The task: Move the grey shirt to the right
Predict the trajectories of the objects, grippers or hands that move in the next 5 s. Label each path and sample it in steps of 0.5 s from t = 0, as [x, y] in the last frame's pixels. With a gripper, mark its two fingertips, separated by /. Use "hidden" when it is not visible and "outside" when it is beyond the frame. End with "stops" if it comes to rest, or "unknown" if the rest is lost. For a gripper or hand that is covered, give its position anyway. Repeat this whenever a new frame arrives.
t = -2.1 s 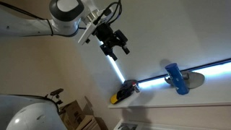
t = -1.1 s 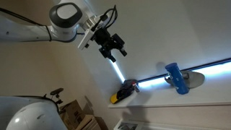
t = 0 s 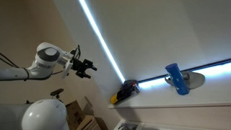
gripper: [97, 70]/[91, 78] [92, 60]/[85, 67] [102, 60]/[96, 65] [103, 60]/[96, 64] [109, 59]/[103, 62] [116, 67]/[109, 69] [118, 76]/[111, 78] [117, 70]/[111, 72] [123, 71]/[117, 72] [125, 73]/[119, 73] [131, 80]/[125, 81]

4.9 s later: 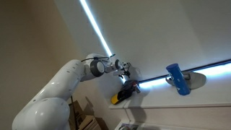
grey shirt: [130, 86] [130, 86] [130, 86] [130, 86] [130, 86] [130, 85] [129, 82] [128, 77] [131, 67] [139, 55] [147, 45]
gripper: [129, 77]/[123, 78] [132, 83]/[126, 84] [132, 85]/[126, 85] [131, 86]/[125, 87] [131, 85]/[127, 86] [129, 84]/[129, 84] [126, 75]/[126, 75] [121, 61]/[120, 61] [120, 47]/[120, 47] [122, 29]/[122, 29] [125, 13]/[125, 13]

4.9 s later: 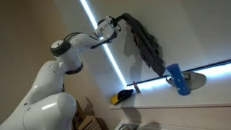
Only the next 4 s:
grey shirt: [146, 45] [156, 44] [169, 45] [173, 49] [170, 51] [163, 56] [160, 57] [162, 59] [165, 64]
gripper: [124, 15]/[124, 15] [131, 4]/[131, 4] outside outside [142, 8]/[139, 8] [134, 17]/[130, 16] [137, 14]/[134, 14] [138, 17]/[134, 16] [140, 21]/[139, 20]

